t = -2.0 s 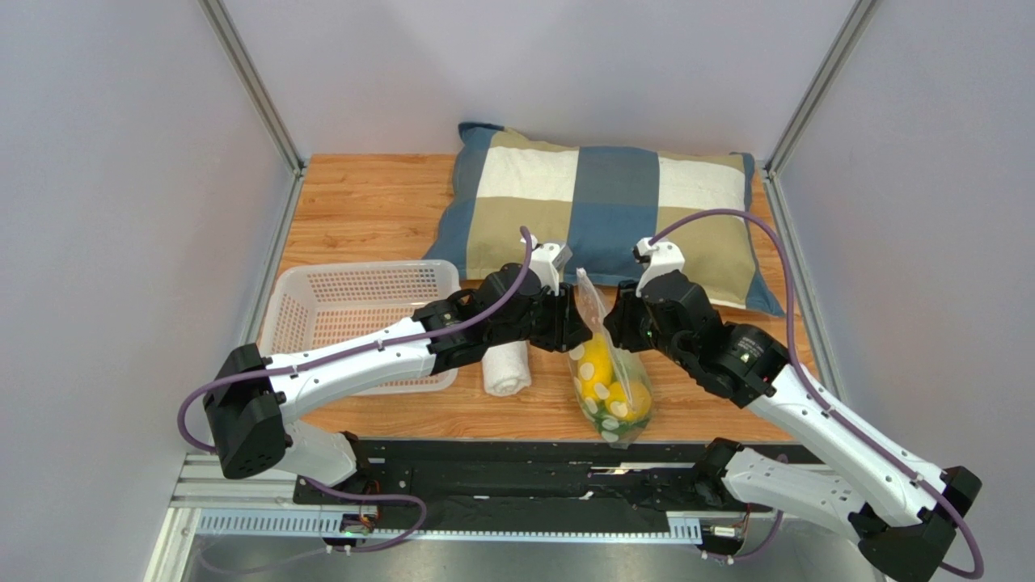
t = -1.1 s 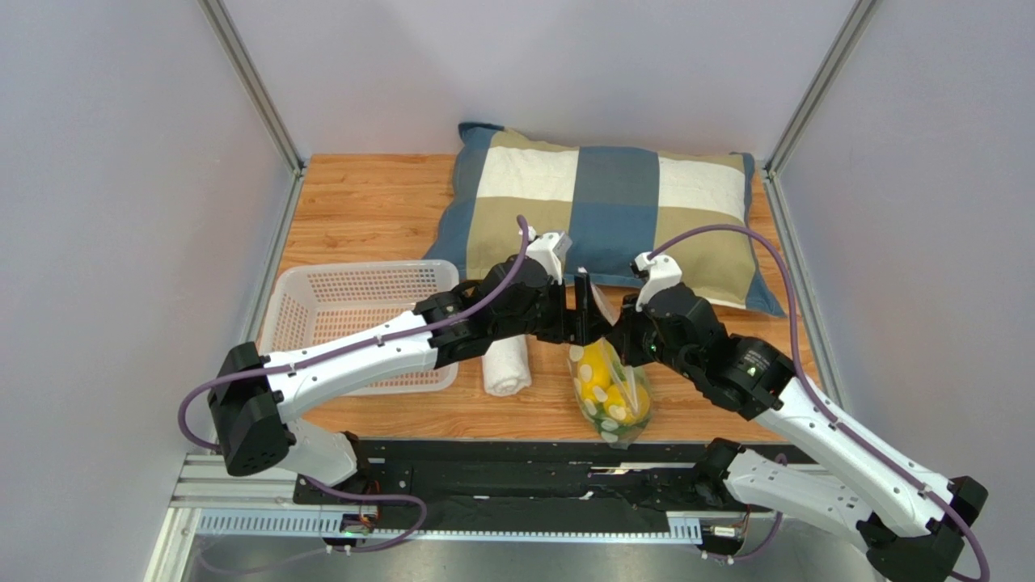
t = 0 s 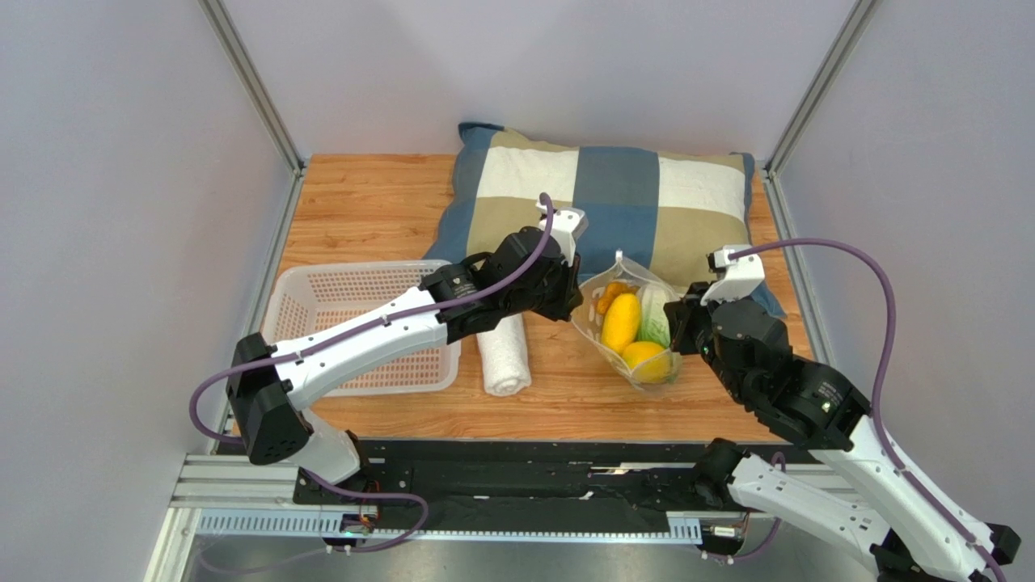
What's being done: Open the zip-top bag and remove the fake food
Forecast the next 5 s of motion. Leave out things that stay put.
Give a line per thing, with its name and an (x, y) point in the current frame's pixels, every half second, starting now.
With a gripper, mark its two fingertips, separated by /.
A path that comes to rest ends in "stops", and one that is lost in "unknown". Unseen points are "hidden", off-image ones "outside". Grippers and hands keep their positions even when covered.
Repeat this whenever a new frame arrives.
clear dotted zip-top bag: (631, 325) (616, 347) (616, 350) (618, 352) (618, 351) (622, 347) (624, 338) (617, 343) (606, 343) (602, 340) (596, 345)
round yellow fake lemon: (647, 360) (629, 380) (628, 381) (630, 382) (635, 382) (638, 370) (626, 356) (623, 375) (616, 369) (611, 364) (596, 346)
oblong yellow fake mango: (621, 322) (605, 347) (603, 352) (606, 344) (612, 341) (616, 337) (613, 336) (607, 342) (602, 346) hidden (589, 342)
green fake lettuce: (655, 325) (644, 352) (644, 355) (645, 356) (648, 353) (653, 342) (650, 330) (636, 328) (627, 327) (624, 324) (614, 331)
knobbly orange fake food piece: (611, 297) (592, 325) hidden hidden hidden hidden hidden hidden hidden hidden hidden
robot's left gripper: (581, 298)/(581, 298) (552, 327)/(557, 330) (609, 317)/(615, 322) (603, 355)/(627, 370) (606, 368)/(632, 389) (609, 364)/(638, 379) (609, 358)/(640, 370) (614, 363)/(614, 363) (595, 363)/(626, 382) (594, 371)/(615, 383) (586, 353)/(604, 367)
robot's right gripper: (668, 305)/(668, 305) (642, 325)/(642, 325) (631, 324)/(631, 324) (631, 322)/(631, 322) (629, 324)/(629, 324) (635, 332)/(635, 332) (626, 338)/(626, 338) stops

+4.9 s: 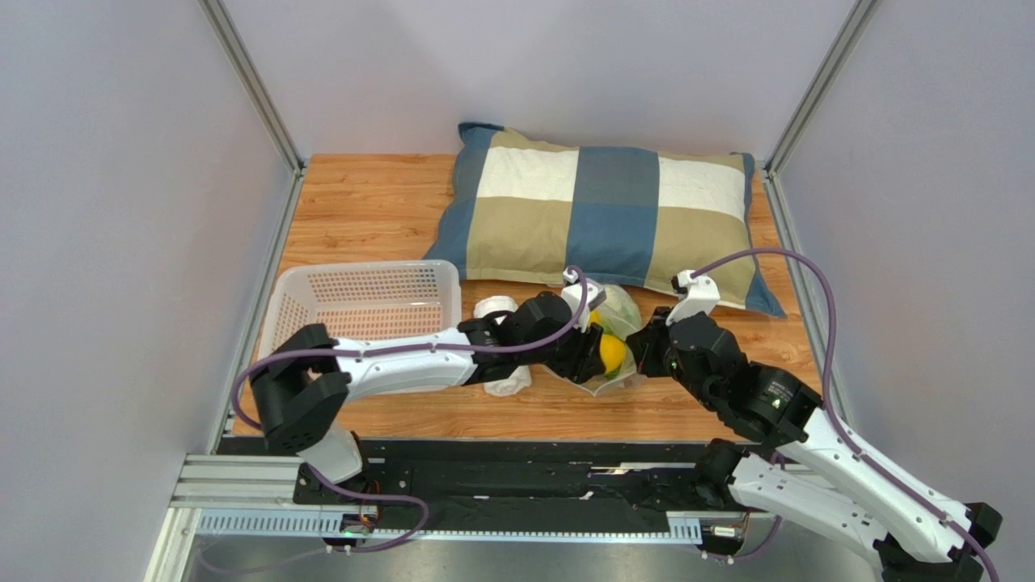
clear dotted zip-top bag: (595, 343) (597, 351) (600, 352) (602, 352) (602, 352) (602, 352) (597, 354) (606, 350) (617, 350) stops
round yellow fake lemon: (605, 351) (566, 328) hidden hidden (431, 352) hidden (422, 349) (419, 352) (416, 354) hidden hidden
green fake lettuce: (616, 330) (606, 335) (610, 336) (613, 336) (613, 336) (611, 336) (610, 338) (617, 339) (627, 345) (632, 356) (636, 356)
robot's left gripper: (586, 357)/(603, 369) (545, 335)/(566, 349) (400, 332)/(425, 325) (413, 354)/(437, 348) (409, 343)/(447, 331) (563, 357)/(575, 366) (593, 362)/(610, 371) (557, 345)/(595, 360) (572, 341)/(602, 353) (582, 330)/(607, 337) (586, 333)/(607, 342)

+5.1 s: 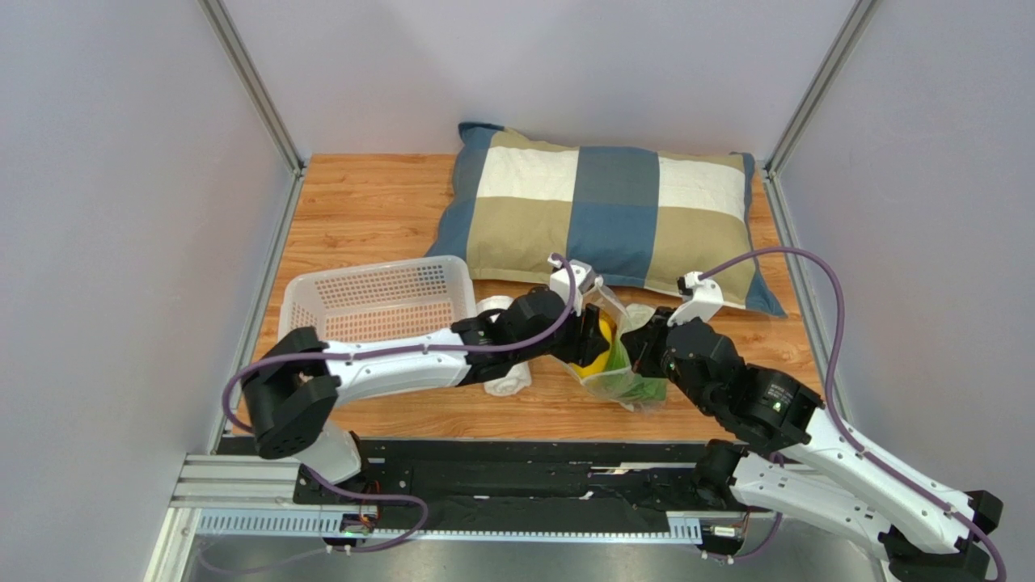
clear dotted zip-top bag: (619, 352) (610, 348) (610, 348) (610, 348) (610, 348) (610, 348) (611, 353) (614, 361) (617, 364) (620, 362) (622, 376)
round yellow fake lemon: hidden (420, 357) (420, 357) (403, 359) (389, 364) hidden hidden hidden (374, 354) (370, 355) (355, 359)
oblong yellow fake mango: (595, 346) (528, 320) (421, 322) (441, 350) (424, 352) (437, 354) (437, 354) (437, 354) (437, 354) (435, 353) (430, 348)
green fake lettuce: (637, 356) (636, 352) (636, 352) (636, 352) (636, 352) (636, 352) (634, 358) (633, 371) (633, 377) (634, 375) (634, 387)
knobbly orange fake food piece: hidden (595, 328) (595, 328) (595, 328) (595, 328) (595, 328) (600, 328) hidden hidden hidden (605, 360)
robot's left gripper: (587, 335)/(608, 345) (536, 310)/(554, 322) (392, 297)/(416, 289) (427, 333)/(450, 327) (433, 319)/(466, 308) (573, 330)/(581, 334) (595, 354)/(605, 359) (603, 350)/(624, 358) (622, 342)/(624, 343) (624, 350)/(624, 350) (616, 376)/(616, 376)
robot's right gripper: (624, 336)/(624, 336) (624, 336)/(624, 336) (624, 336)/(624, 336) (624, 337)/(624, 337) (621, 337)/(621, 337) (616, 337)/(616, 337) (614, 336)/(614, 336) (598, 337)/(598, 337) (602, 341)/(602, 341) (614, 339)/(614, 339) (643, 331)/(643, 331)

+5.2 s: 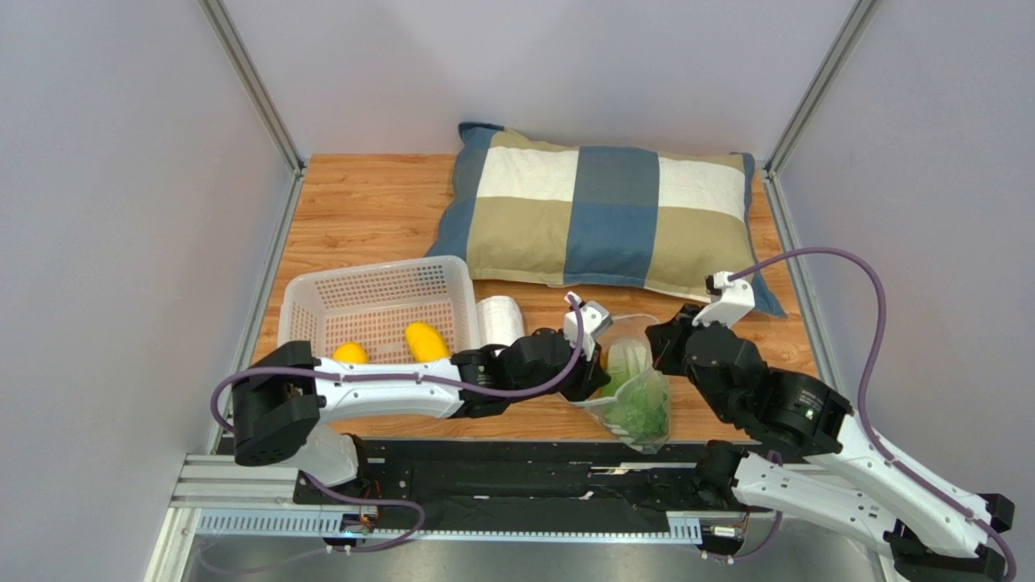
clear dotted zip-top bag: (623, 380) (619, 385) (619, 385) (606, 371) (595, 368) (590, 376) (588, 378) (589, 375) (596, 368) stops
green fake lettuce: (634, 391) (627, 401) (624, 402) (607, 392) (592, 388) (590, 394) (589, 394) (588, 390) (576, 377) (552, 361) (511, 330)
knobbly orange fake food piece: (605, 360) hidden hidden hidden hidden (587, 345) (577, 341) hidden hidden (600, 341) (598, 346)
robot's left gripper: (611, 378)/(611, 378) (599, 354)/(637, 370) (628, 370)/(637, 373) (610, 366)/(610, 366) (601, 368)/(601, 368) (593, 371)/(593, 371) (594, 371)/(594, 371) (596, 374)/(596, 374) (560, 349)/(560, 349) (541, 353)/(541, 353) (494, 312)/(494, 312)
robot's right gripper: (649, 329)/(649, 329) (640, 337)/(640, 337) (631, 342)/(631, 342) (656, 333)/(656, 333) (638, 334)/(675, 334) (656, 328)/(706, 341) (631, 328)/(664, 351) (639, 343)/(639, 343) (666, 348)/(666, 348) (678, 355)/(678, 355) (675, 346)/(675, 346)

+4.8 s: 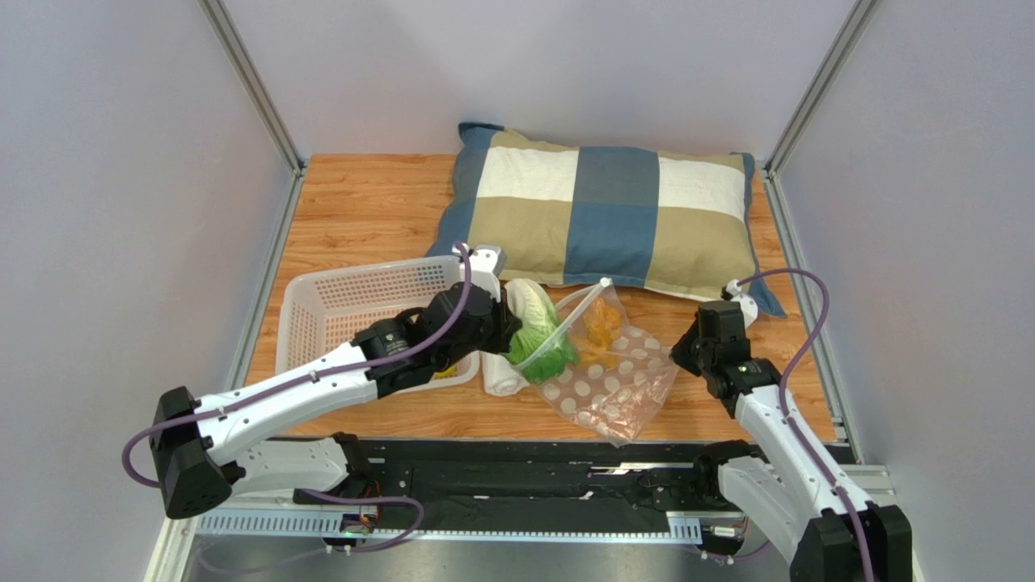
clear dotted zip-top bag: (597, 365) (598, 378) (605, 388) (605, 390) (601, 391) (600, 391) (600, 391) (604, 393) (627, 404) stops
round yellow fake lemon: hidden hidden (267, 357) (252, 362) stops
oblong yellow fake mango: (435, 354) (414, 357) (290, 345) (287, 342) (277, 340) stops
green fake lettuce: (537, 331) (450, 328) (377, 308) (347, 312) (332, 316) stops
knobbly orange fake food piece: (600, 331) (594, 378) (598, 386) (600, 389) (595, 391) (593, 391) (593, 391) (597, 393) (624, 406) stops
white plastic basket: (378, 328) (351, 327) (294, 328) stops
robot's left gripper: (517, 322)/(517, 322) (429, 315)/(429, 315) (357, 300)/(357, 300) (336, 317)/(339, 315) (342, 343)/(384, 319) (505, 349)/(534, 361) (533, 358)/(562, 381) (552, 358)/(569, 371) (577, 361)/(577, 361) (563, 350)/(587, 361) (578, 376)/(586, 379)
robot's right gripper: (677, 347)/(677, 347) (672, 343)/(672, 343) (668, 337)/(670, 337) (659, 332)/(678, 339) (626, 318)/(664, 324) (622, 326)/(662, 330) (623, 332)/(663, 336) (622, 333)/(661, 337) (598, 361)/(637, 357) (605, 369)/(648, 365) (614, 367)/(657, 364)

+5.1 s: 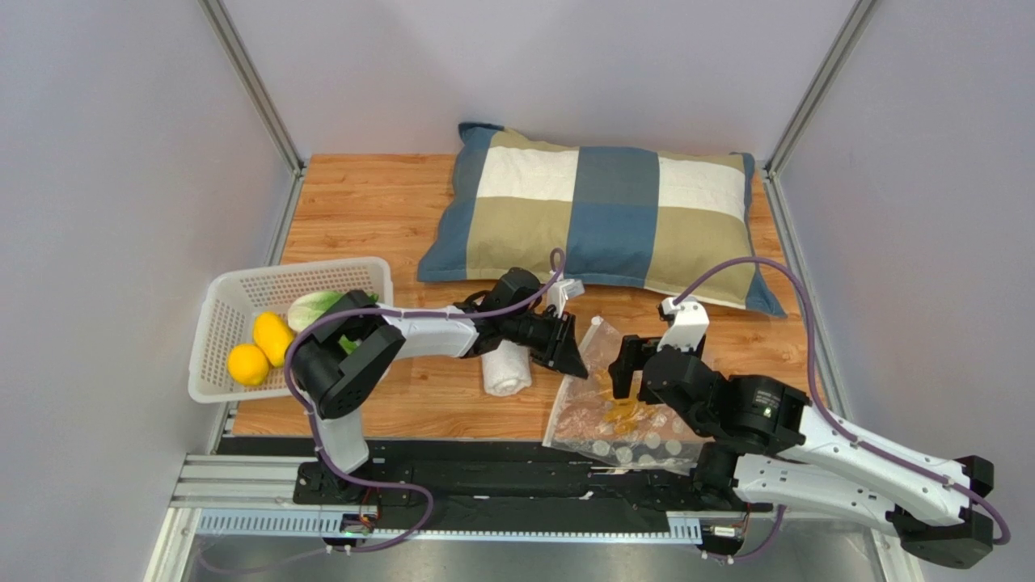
clear dotted zip-top bag: (626, 406) (607, 379) (612, 374) (616, 372) (616, 370) (611, 362) (601, 352) (610, 391) (606, 421) (615, 400) (615, 352)
knobbly orange fake food piece: (623, 404) (611, 396) hidden hidden (650, 388) (644, 381) (604, 358) (609, 411) (595, 448) (622, 420) (611, 372)
robot's left gripper: (584, 374)/(587, 375) (585, 361)/(585, 361) (593, 352)/(593, 352) (595, 352)/(595, 352) (597, 358)/(597, 358) (596, 361)/(600, 361) (562, 377)/(566, 379) (579, 378)/(597, 381) (590, 396)/(609, 399) (584, 379)/(602, 381) (582, 370)/(605, 370)
robot's right gripper: (612, 368)/(655, 365) (576, 376)/(619, 368) (578, 380)/(619, 367) (564, 389)/(608, 373) (564, 387)/(607, 371) (582, 378)/(582, 378) (588, 372)/(588, 372) (575, 374)/(575, 374) (576, 362)/(576, 362) (592, 331)/(592, 331) (565, 344)/(565, 344)

